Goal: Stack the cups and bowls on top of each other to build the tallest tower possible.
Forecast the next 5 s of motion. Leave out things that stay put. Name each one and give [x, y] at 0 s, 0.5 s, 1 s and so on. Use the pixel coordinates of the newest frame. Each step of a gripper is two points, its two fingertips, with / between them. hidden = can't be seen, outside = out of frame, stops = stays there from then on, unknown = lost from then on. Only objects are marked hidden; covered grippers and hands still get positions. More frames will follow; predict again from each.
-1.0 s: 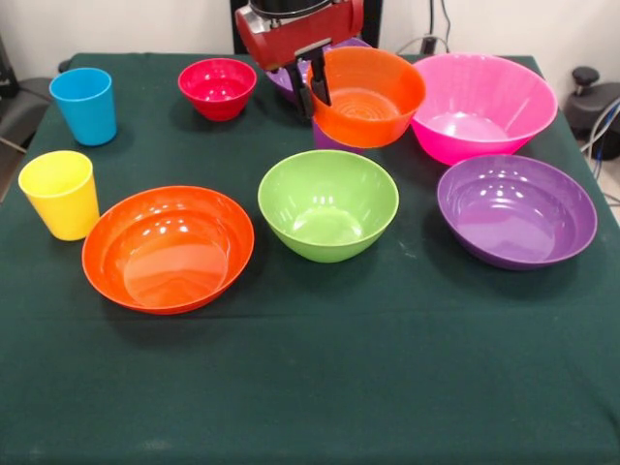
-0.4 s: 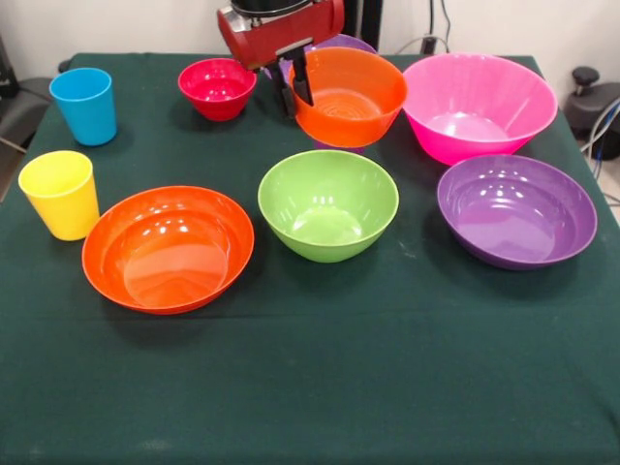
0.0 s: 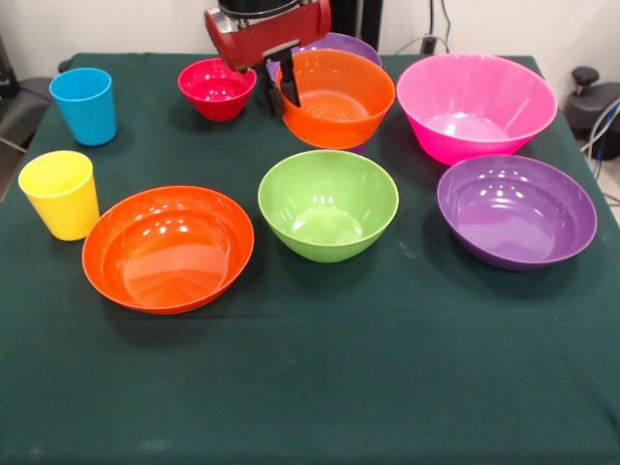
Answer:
small translucent orange bowl: [335, 99] [322, 91] [318, 76] [327, 63] [349, 63] [372, 69] [372, 84] [366, 96] [351, 99] [331, 98] [322, 89]
red and black gripper: [278, 116]/[297, 106] [265, 108]/[285, 98] [263, 92]/[282, 82] [275, 81]/[293, 70] [298, 83]/[317, 72] [322, 91]/[340, 78] [320, 106]/[338, 93] [314, 116]/[332, 106] [299, 118]/[318, 108] [280, 116]/[297, 107] [271, 108]/[289, 99]

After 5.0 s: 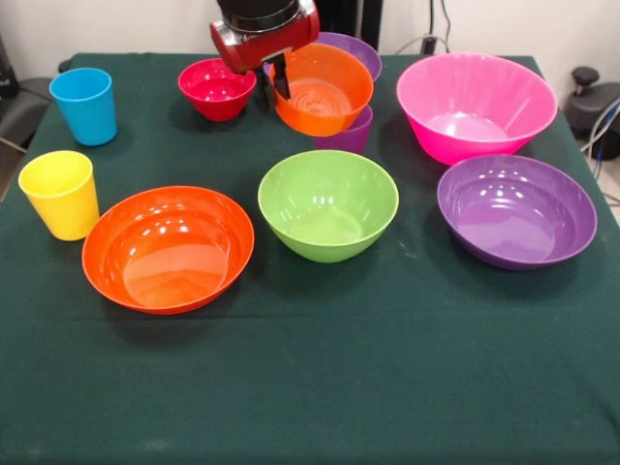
small translucent orange bowl: [322, 89] [329, 80] [340, 77] [354, 82] [361, 92] [361, 95] [355, 97] [348, 99] stops
red and black gripper: [271, 108]/[289, 99] [280, 99]/[298, 90] [293, 96]/[310, 87] [308, 103]/[326, 93] [314, 120]/[335, 106] [293, 135]/[335, 104] [282, 134]/[325, 106] [272, 131]/[316, 108] [264, 108]/[308, 85] [259, 46]/[301, 26] outside

